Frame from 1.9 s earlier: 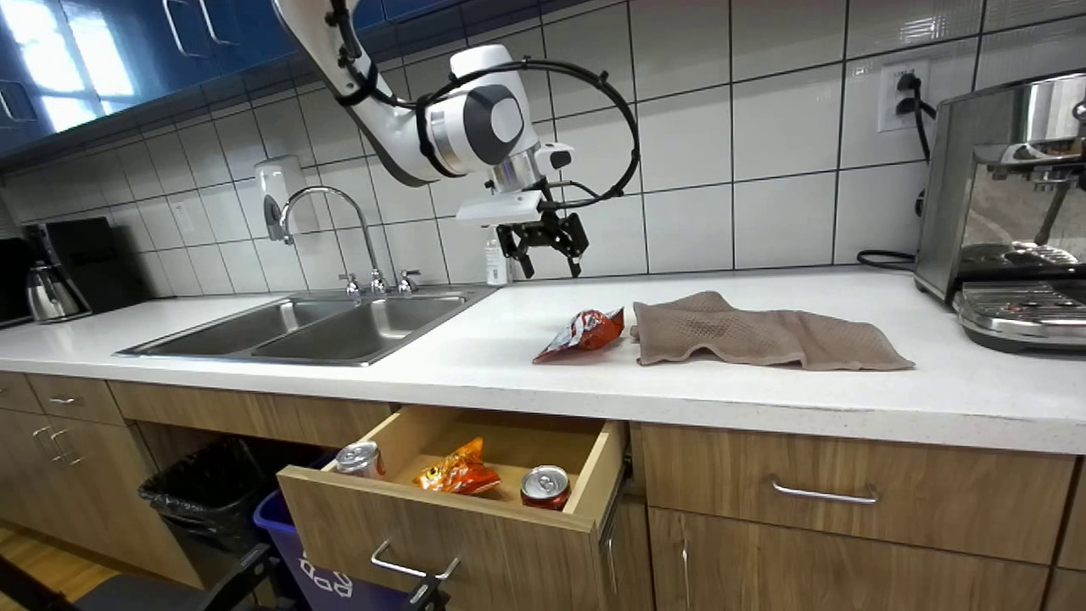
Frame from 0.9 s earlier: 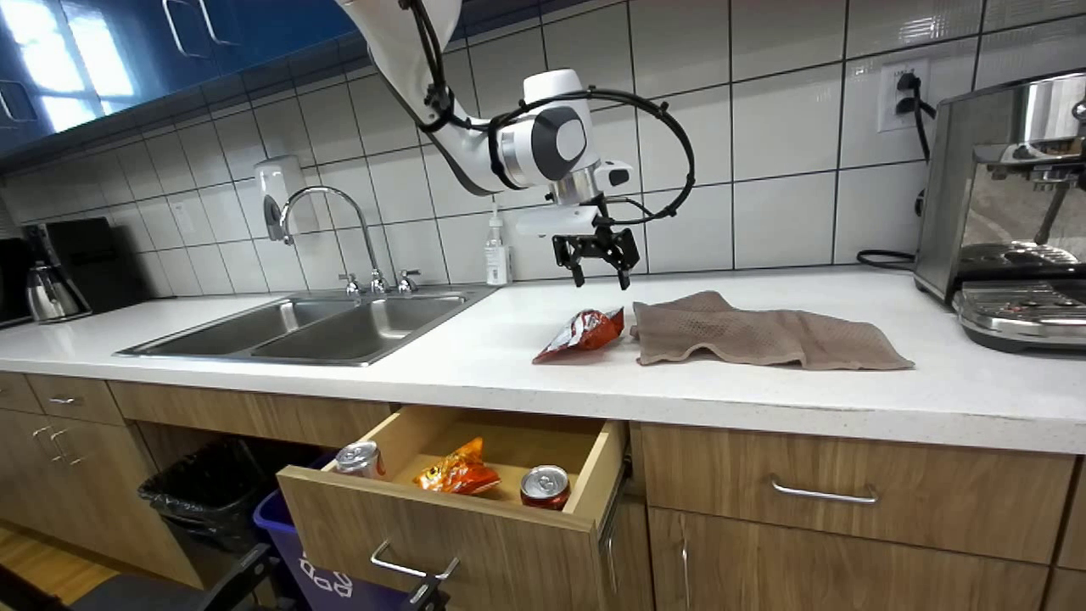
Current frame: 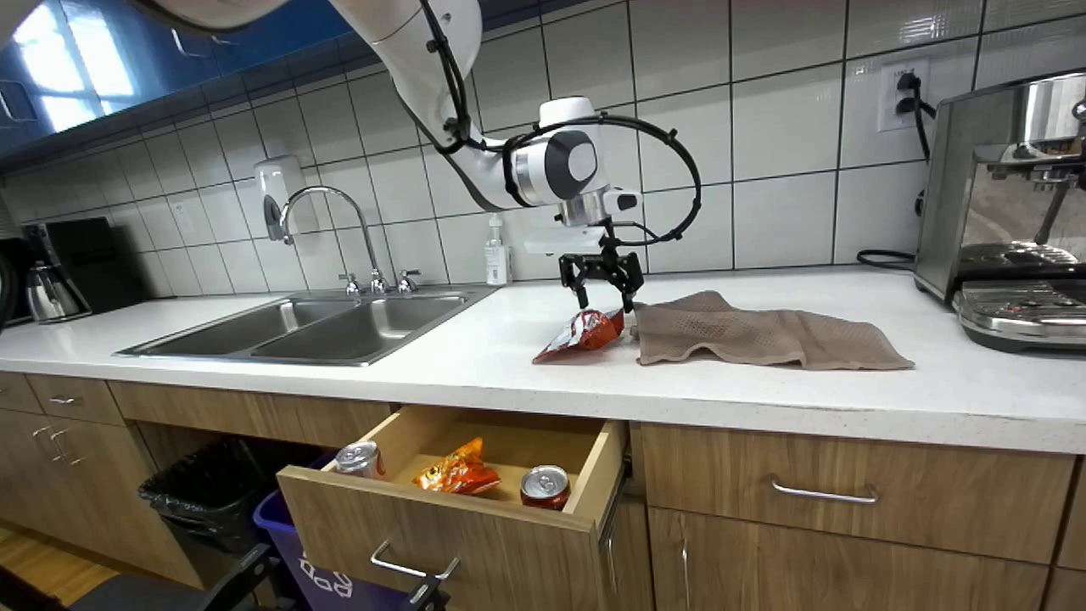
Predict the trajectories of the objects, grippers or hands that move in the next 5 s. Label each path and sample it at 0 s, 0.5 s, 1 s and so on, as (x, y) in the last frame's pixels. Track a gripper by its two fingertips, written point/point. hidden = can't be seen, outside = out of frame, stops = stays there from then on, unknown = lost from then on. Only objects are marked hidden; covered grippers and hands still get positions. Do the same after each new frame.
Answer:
red and white snack bag: (584, 334) (584, 334) (584, 334) (576, 336) (561, 340) (543, 346) (523, 362) (504, 377) (498, 433) (504, 478) (504, 479)
gripper: (629, 311)/(586, 309) (628, 317)/(586, 314) (624, 325)/(581, 322) (615, 334)/(572, 330) (602, 338)/(559, 335) (587, 348)/(543, 344) (572, 360)/(527, 355) (555, 369)/(508, 363) (540, 379)/(492, 372) (527, 382)/(479, 374) (504, 391)/(456, 382)

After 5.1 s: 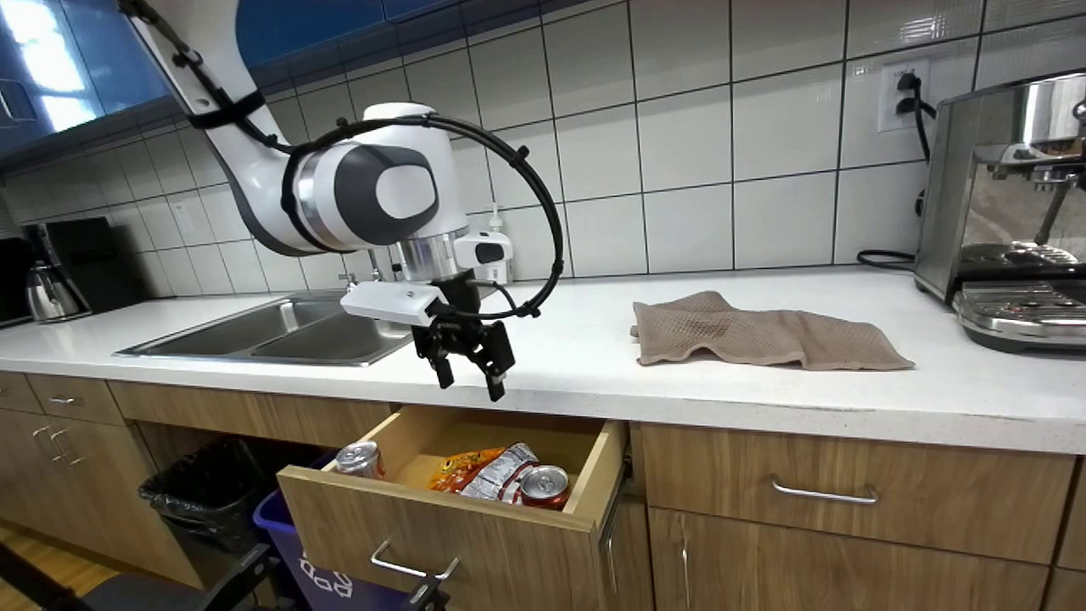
gripper: (497, 396)/(448, 387) (477, 423)/(426, 412) (455, 442)/(404, 431) (434, 443)/(387, 432) (408, 470)/(360, 456) (391, 488)/(339, 474) (385, 505)/(328, 492) (394, 521)/(334, 509) (403, 543)/(342, 531) (430, 546)/(369, 536) (451, 532)/(392, 523)

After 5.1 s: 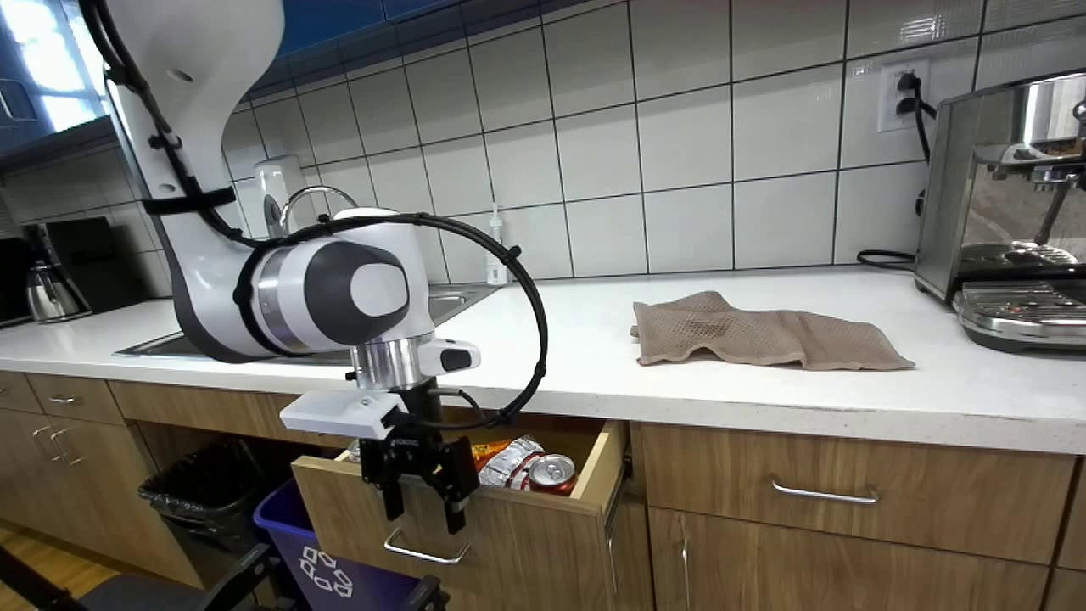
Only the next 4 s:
red and white snack bag: (512, 468) (520, 459) (526, 449) (532, 440) (536, 433) hidden hidden hidden hidden
wooden drawer with metal handle: (472, 492) (480, 484) (488, 477) (496, 469) (503, 462) (507, 458) stops
red soda can: (551, 482) (558, 471) (565, 459) (572, 447) (578, 437) (580, 431) stops
silver soda can: (373, 457) (383, 447) (395, 437) (407, 428) (416, 421) hidden hidden (424, 412) (424, 412)
gripper: (456, 527)/(397, 518) (470, 512)/(412, 505) (479, 499)/(422, 494) (494, 478)/(440, 476) (507, 460)/(454, 461) (514, 451)/(462, 452) (498, 442)/(446, 444) (479, 393)/(427, 401) (465, 343)/(413, 355)

